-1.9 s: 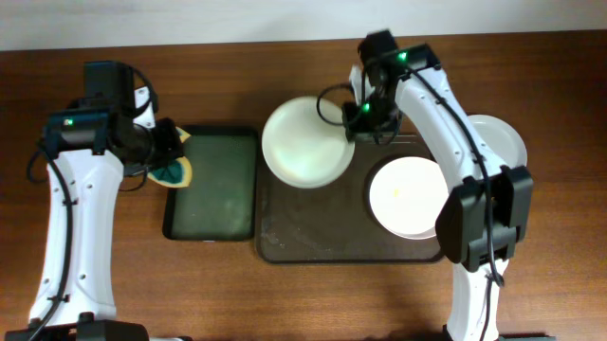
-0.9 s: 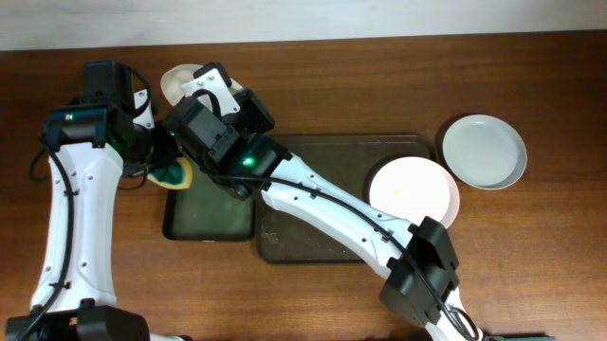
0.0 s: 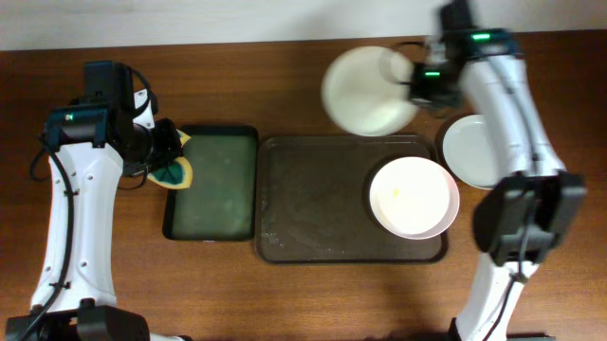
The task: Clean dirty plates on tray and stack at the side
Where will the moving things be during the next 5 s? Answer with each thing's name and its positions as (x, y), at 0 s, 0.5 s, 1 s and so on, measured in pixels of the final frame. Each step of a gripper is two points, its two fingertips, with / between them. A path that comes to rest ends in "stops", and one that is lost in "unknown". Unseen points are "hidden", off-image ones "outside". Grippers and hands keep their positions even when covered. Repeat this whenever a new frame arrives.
pale green plate: (370, 91) (501, 129) (487, 151) stops
pale pink plate: (414, 198) (414, 198) (414, 198) (414, 198) (414, 198) (407, 194) (382, 191) (345, 193) (340, 193) stops
green and yellow sponge: (172, 161) (172, 161) (172, 161) (172, 161) (172, 161) (172, 161) (206, 160) (280, 158) (324, 178) (324, 181) (320, 187)
robot's left gripper: (173, 155)/(173, 155) (173, 155)/(173, 155) (173, 155)/(173, 155) (173, 154)/(173, 154) (173, 156)/(173, 156) (173, 155)/(173, 155) (199, 144)/(199, 144) (283, 147)/(283, 147) (329, 166)/(329, 166) (329, 171)/(329, 171) (322, 180)/(322, 180)
robot's right gripper: (422, 104)/(423, 104) (558, 158)/(558, 158) (523, 166)/(531, 173) (494, 188)/(508, 201) (450, 218)/(468, 225) (451, 207)/(452, 207) (398, 200)/(398, 200) (373, 187)/(392, 191) (379, 191)/(386, 193) (379, 191)/(384, 192) (376, 191)/(376, 191)

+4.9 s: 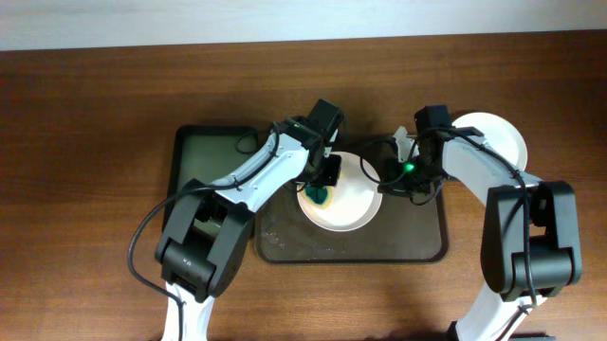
pale pink plate: (340, 191) (333, 191) (339, 191) (339, 191) (339, 191) (339, 191) (339, 191) (339, 191) (338, 190) (313, 148) (254, 133)
green and yellow sponge: (320, 187) (322, 189) (358, 193) (333, 176) (327, 182) (302, 165) (246, 177) (216, 188) (206, 188) stops
robot's left gripper: (325, 180)/(325, 180) (327, 179)/(327, 179) (368, 187)/(368, 187) (313, 140)/(313, 140) (331, 177)/(331, 177) (324, 170)/(324, 170) (236, 156)/(236, 156) (196, 187)/(217, 182) (173, 132)/(220, 118) (154, 115)/(206, 100) (154, 115)/(206, 100)
robot's right gripper: (379, 190)/(379, 190) (373, 194)/(373, 194) (377, 195)/(377, 195) (376, 195)/(377, 195) (376, 195)/(376, 195) (375, 195)/(377, 196) (373, 196)/(377, 197) (371, 196)/(377, 197) (376, 197)/(376, 197) (363, 133)/(363, 133) (285, 126)/(285, 125)

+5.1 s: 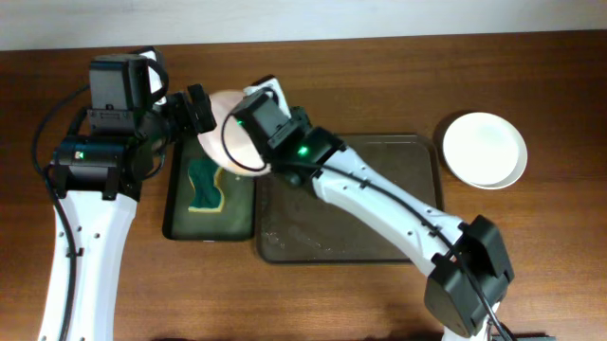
pale pink plate: (241, 133) (227, 99) (236, 102) (316, 110) (453, 109) (506, 130) (495, 143) (486, 150) stops
robot's right gripper: (279, 116)/(280, 115) (266, 96)/(266, 95) (269, 95)/(270, 95) (341, 106)/(342, 106) (523, 132)/(523, 133) (546, 151)/(546, 152) (527, 159)/(538, 168) (437, 165)/(464, 177) (350, 181)/(386, 177) (333, 177)/(371, 160) (452, 161)/(533, 124)

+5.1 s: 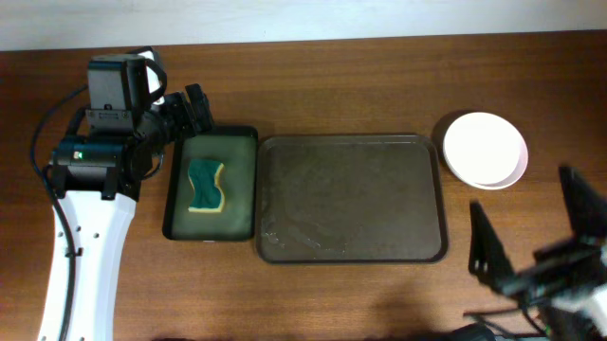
robot's left gripper: (152, 115)/(204, 100) (152, 115)/(205, 100) (152, 115)/(205, 100) (152, 115)/(205, 100) (152, 115)/(205, 100) (81, 159)/(147, 140) (63, 255)/(128, 239) (119, 201)/(177, 206) (162, 217)/(207, 212) (167, 214)/(217, 216) (167, 214)/(217, 217)
robot's right gripper: (470, 196)/(553, 163) (413, 211)/(473, 187) (387, 222)/(433, 196) (382, 229)/(425, 204) stops

